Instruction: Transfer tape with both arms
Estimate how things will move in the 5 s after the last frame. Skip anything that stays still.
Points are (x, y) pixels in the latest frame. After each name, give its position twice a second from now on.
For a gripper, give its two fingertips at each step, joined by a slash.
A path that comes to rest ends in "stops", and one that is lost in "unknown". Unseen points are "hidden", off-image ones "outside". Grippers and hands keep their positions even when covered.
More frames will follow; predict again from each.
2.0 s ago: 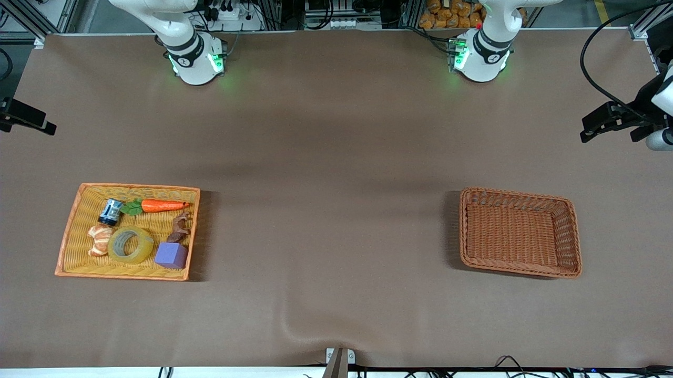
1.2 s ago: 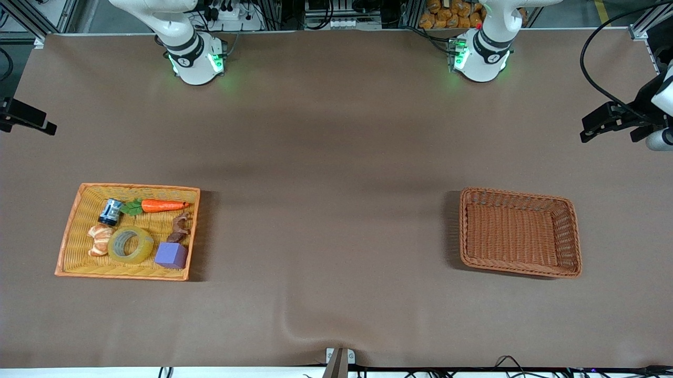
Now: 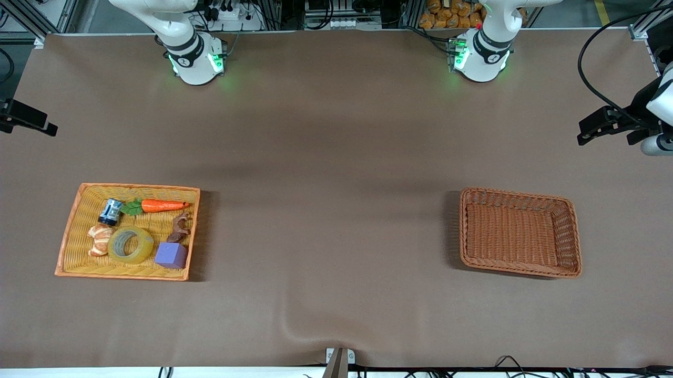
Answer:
robot's left gripper: (581, 142)/(626, 141) (581, 142)/(626, 141) (580, 142)/(626, 141) (576, 143)/(621, 143) (569, 153)/(613, 153) (556, 166)/(598, 167) (546, 183)/(587, 184) (526, 212)/(564, 214) (528, 214)/(565, 216) stops
robot's right gripper: (14, 129)/(55, 132) (13, 130)/(54, 133) (21, 143)/(60, 146) (54, 185)/(90, 186) (76, 227)/(110, 221) (72, 245)/(104, 235) (76, 257)/(106, 243) (89, 259)/(113, 238) (100, 259)/(122, 237) (110, 256)/(125, 240) (113, 254)/(118, 249)

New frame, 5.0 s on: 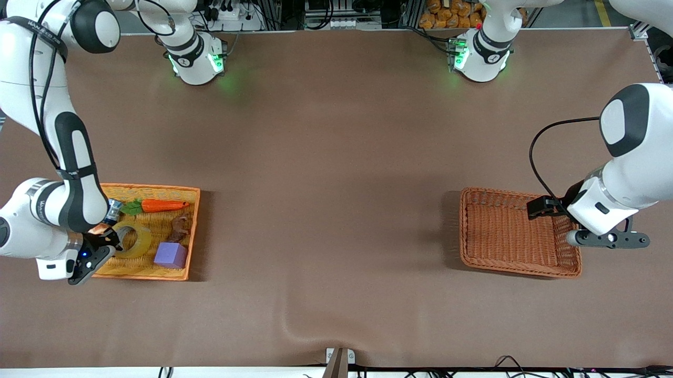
yellow tape roll: (130, 240) (136, 243) (141, 245) (193, 235) (255, 221) (317, 208) (328, 207) stops
robot's left gripper: (531, 216)/(570, 218) (532, 217)/(571, 218) (523, 216)/(561, 218) (464, 213)/(500, 214) (411, 219)/(445, 220) (396, 219)/(427, 219) (392, 219)/(424, 219) (378, 214)/(409, 211) (327, 202)/(355, 199) (331, 207)/(356, 203) (337, 207)/(343, 206)
robot's right gripper: (113, 254)/(118, 249) (90, 269)/(97, 264) (113, 265)/(120, 258) (164, 258)/(169, 251) (257, 232)/(261, 226) (305, 222)/(309, 216) (315, 223)/(326, 213) (258, 247)/(287, 229) (160, 240)/(198, 229) (89, 186)/(127, 183) (78, 153)/(115, 156)

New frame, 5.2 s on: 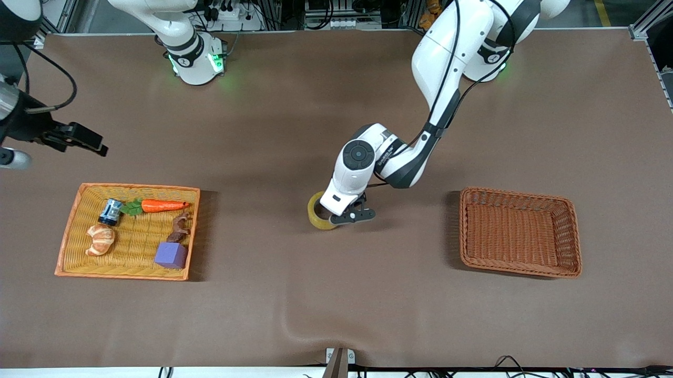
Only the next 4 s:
yellow tape roll: (327, 210) (386, 236) (475, 236) (503, 235) stops
robot's left gripper: (336, 209)/(343, 208) (399, 236)/(407, 234) (494, 237)/(501, 237) (520, 238)/(531, 238) (543, 235)/(580, 235) (574, 191)/(618, 190) (581, 156)/(627, 155) (585, 135)/(631, 133) (578, 133)/(623, 132)
robot's right gripper: (68, 148)/(105, 152) (39, 148)/(81, 152) (30, 153)/(74, 153) (31, 154)/(74, 153) (31, 154)/(74, 153) (26, 148)/(69, 147) (19, 147)/(62, 147) (25, 148)/(68, 147) (32, 148)/(75, 146)

